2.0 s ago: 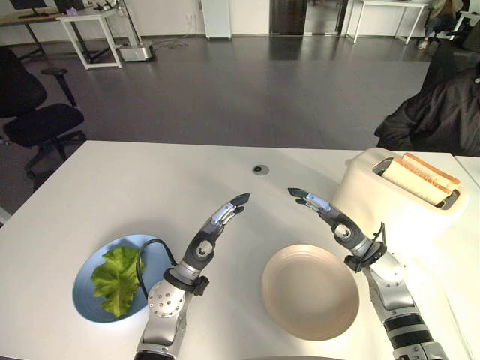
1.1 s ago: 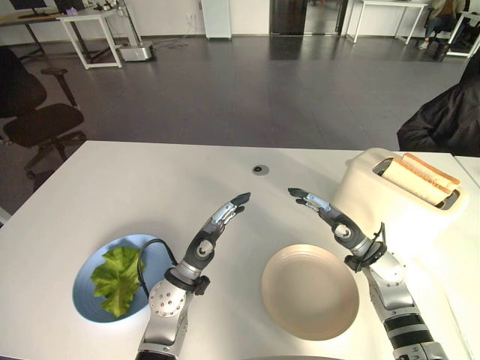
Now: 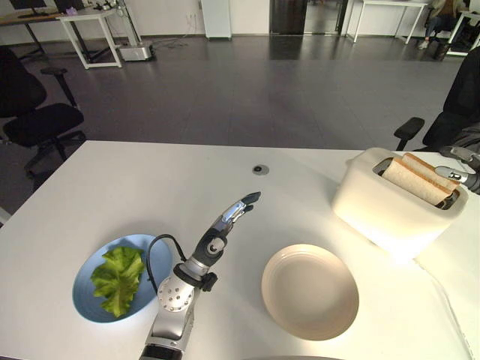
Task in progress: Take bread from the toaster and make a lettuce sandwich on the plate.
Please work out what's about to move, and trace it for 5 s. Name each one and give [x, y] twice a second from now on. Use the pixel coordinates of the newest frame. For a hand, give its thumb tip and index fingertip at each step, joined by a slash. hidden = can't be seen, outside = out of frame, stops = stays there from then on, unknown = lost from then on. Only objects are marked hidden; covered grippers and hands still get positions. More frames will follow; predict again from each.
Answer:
slice of white bread: [423, 186] [422, 183] [431, 144] [369, 221] [316, 287] [310, 289] stops
green lettuce leaf: [118, 278] [118, 278] [118, 278] [118, 278] [118, 278] [119, 279] [120, 279] [125, 274] [177, 262] [261, 258] [290, 275]
left robot hand: [214, 248]/[260, 193] [215, 247]/[262, 192] [176, 242]/[221, 179] [128, 247]/[158, 190] [125, 272]/[124, 234] [137, 280]/[125, 253] [138, 271]/[130, 247] [139, 272]/[136, 249] [182, 260]/[186, 239] [265, 259]/[273, 240] [299, 277]/[310, 261]
right robot hand: [436, 170]/[440, 151] [437, 184]/[434, 165] [463, 138]/[457, 111] [388, 206]/[377, 187] [317, 245]/[294, 235] [309, 234]/[280, 226] [312, 237]/[281, 227] [312, 237]/[281, 227] [332, 216]/[295, 204] [362, 185]/[318, 168] [365, 185]/[320, 166]

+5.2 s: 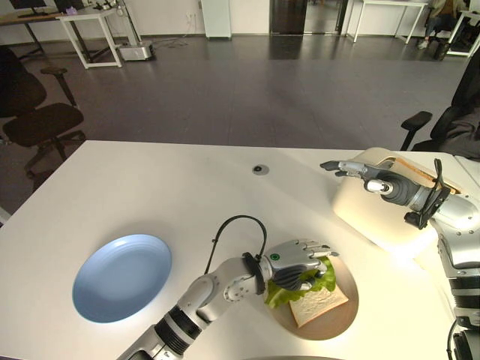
slice of white bread: [310, 289] [310, 289] [310, 289] [310, 289] [310, 289] [310, 289] [310, 290] [310, 289] [302, 277] [287, 254] [277, 227]
slice of white bread: [410, 193] [410, 193] [410, 193] [411, 193] [437, 157] [381, 213] [321, 274] [311, 280] [301, 267] [281, 245] [271, 220]
green lettuce leaf: [301, 282] [305, 284] [308, 285] [310, 286] [310, 286] [310, 286] [310, 287] [312, 286] [304, 275] [288, 253] [278, 226]
beige plate: [310, 292] [310, 292] [310, 292] [310, 292] [310, 292] [310, 292] [310, 292] [312, 290] [303, 277] [286, 253] [277, 227]
left robot hand: [313, 283]/[325, 269] [296, 268]/[311, 235] [278, 252]/[297, 202] [220, 233]/[260, 170] [186, 227]/[237, 158] [218, 280]/[264, 193] [261, 337]/[300, 259] [282, 357]/[313, 300] [281, 343]/[306, 284] [271, 310]/[288, 261] [247, 271]/[256, 259]
right robot hand: [366, 185]/[320, 165] [387, 183]/[359, 156] [407, 180]/[398, 147] [412, 186]/[414, 160] [449, 150]/[449, 131] [387, 198]/[378, 180] [316, 256]/[304, 241] [301, 243]/[285, 230] [326, 231]/[300, 215] [352, 263]/[331, 243] [316, 265]/[307, 255]

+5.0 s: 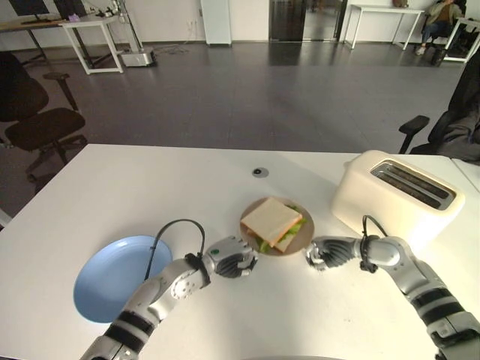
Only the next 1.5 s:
slice of white bread: [277, 227] [271, 198] stops
slice of white bread: [271, 220] [265, 191] stops
green lettuce leaf: [278, 226] [272, 196] stops
beige plate: [277, 227] [271, 198] stops
left robot hand: [247, 271]/[256, 259] [245, 237]/[262, 214] [204, 252]/[254, 195] [187, 243]/[239, 184]
right robot hand: [316, 265]/[307, 255] [303, 232]/[288, 216] [341, 222]/[287, 189] [355, 223]/[293, 184]

